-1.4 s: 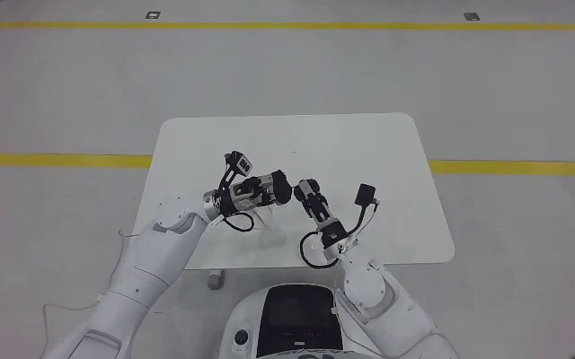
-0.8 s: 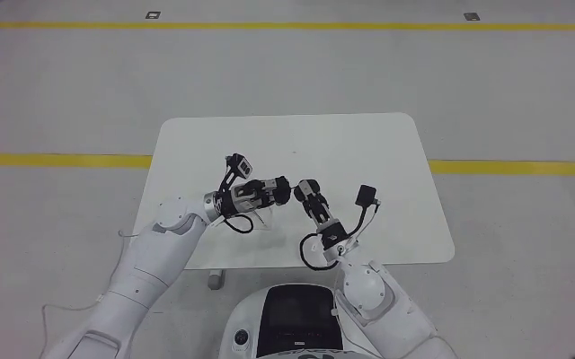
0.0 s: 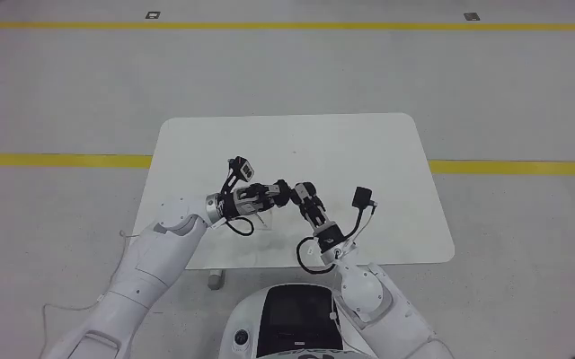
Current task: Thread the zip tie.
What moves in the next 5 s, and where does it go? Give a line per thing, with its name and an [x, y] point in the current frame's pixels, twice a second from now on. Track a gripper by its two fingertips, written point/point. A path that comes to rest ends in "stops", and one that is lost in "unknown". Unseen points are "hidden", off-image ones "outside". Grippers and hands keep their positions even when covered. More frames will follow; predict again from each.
black zip tie: [285, 190] [274, 192] [263, 193] [252, 195] [252, 195] stops
robot's left gripper: [290, 188]/[290, 188] [284, 189]/[284, 188] [279, 188]/[279, 187] [256, 193]/[256, 192] [256, 193]/[256, 192] [256, 193]/[256, 192] [258, 193]/[258, 193] [257, 197]/[257, 197] stops
robot's right gripper: [296, 184]/[297, 184] [306, 175]/[306, 188] [305, 171]/[302, 193] [285, 175]/[284, 202] [289, 170]/[283, 201] [296, 165]/[283, 203] [296, 165]/[283, 203] [286, 166]/[277, 208] [274, 180]/[271, 199] [270, 194]/[269, 202] [267, 198]/[267, 199]

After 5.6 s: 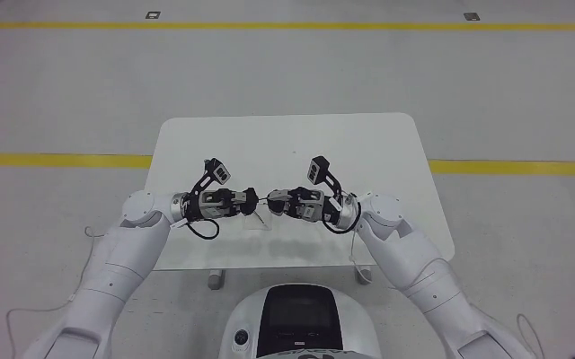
robot's left gripper: [258, 198]/[257, 198] [258, 198]/[257, 198] [260, 210]/[245, 185] [261, 210]/[241, 181] [263, 209]/[241, 180] [263, 211]/[240, 182] [262, 204]/[254, 193] [262, 202]/[258, 196] [262, 200]/[260, 198] stops

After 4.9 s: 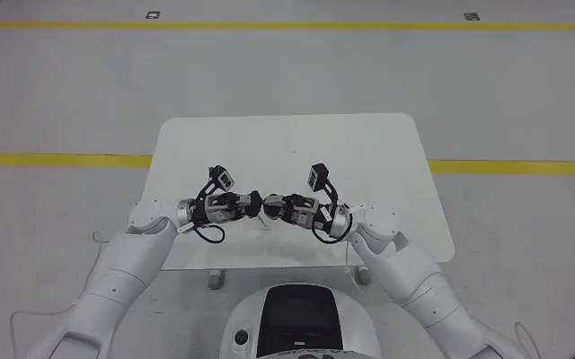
black zip tie: [252, 204] [250, 205] [252, 210] [244, 214] [224, 197] [203, 180] [194, 176] [185, 171] stops
robot's left gripper: [262, 201]/[262, 200] [260, 202]/[260, 202] [262, 208]/[262, 208] [255, 213]/[255, 213] [253, 207]/[253, 207] [212, 176]/[212, 176] [189, 163]/[189, 163] stops
robot's right gripper: [264, 200]/[264, 201] [285, 177]/[278, 207] [289, 174]/[280, 211] [289, 174]/[280, 211] [289, 174]/[280, 211] [289, 174]/[280, 211] [268, 186]/[278, 215] [252, 200]/[280, 216] [233, 202]/[272, 206] [226, 204]/[267, 204] [224, 209]/[267, 202]

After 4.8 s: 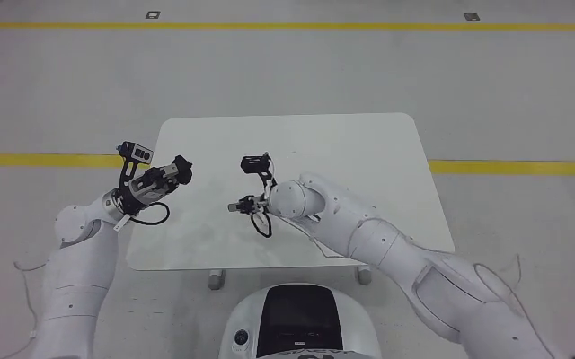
robot's right gripper: [226, 209]/[269, 203] [223, 211]/[266, 203] [220, 215]/[262, 203] [235, 210]/[251, 205] [246, 208]/[246, 208] [251, 208]/[252, 208] [259, 217]/[259, 216] [264, 224]/[264, 224] stops

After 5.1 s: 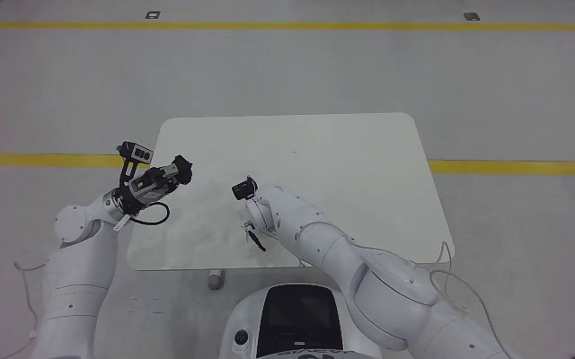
robot's right gripper: [261, 225]/[264, 223] [262, 225]/[266, 223] [261, 226]/[268, 223] [261, 225]/[268, 221] [260, 225]/[267, 221] [262, 226]/[268, 223] [266, 225]/[266, 225] [265, 220]/[265, 220] [263, 215]/[264, 215] [259, 213]/[259, 212] [253, 207]/[254, 207]

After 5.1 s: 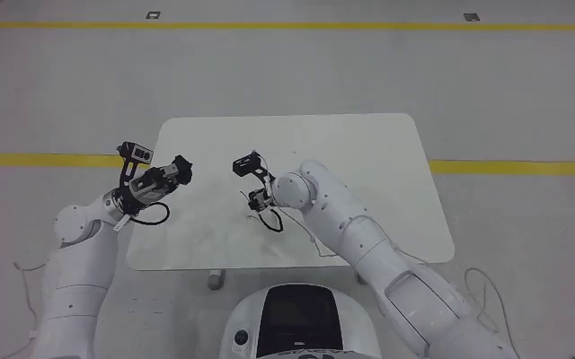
black zip tie: [181, 169] [181, 169] [181, 169] [207, 179] [213, 181] stops
black zip tie: [250, 202] [248, 179] [242, 166] [228, 155] [219, 154] [218, 156] [218, 158] [220, 160] [221, 161] [219, 165] [220, 166]
robot's left gripper: [189, 163]/[189, 163] [189, 163]/[189, 163] [189, 163]/[189, 163] [214, 174]/[214, 174] [221, 175]/[221, 175] stops
robot's right gripper: [251, 205]/[251, 205] [247, 180]/[247, 180] [241, 167]/[241, 167] [227, 156]/[228, 156] [219, 155]/[220, 155] [217, 155]/[217, 155] [217, 158]/[218, 157] [219, 158]/[219, 158] [220, 160]/[220, 160] [218, 165]/[219, 164] [220, 165]/[221, 164]

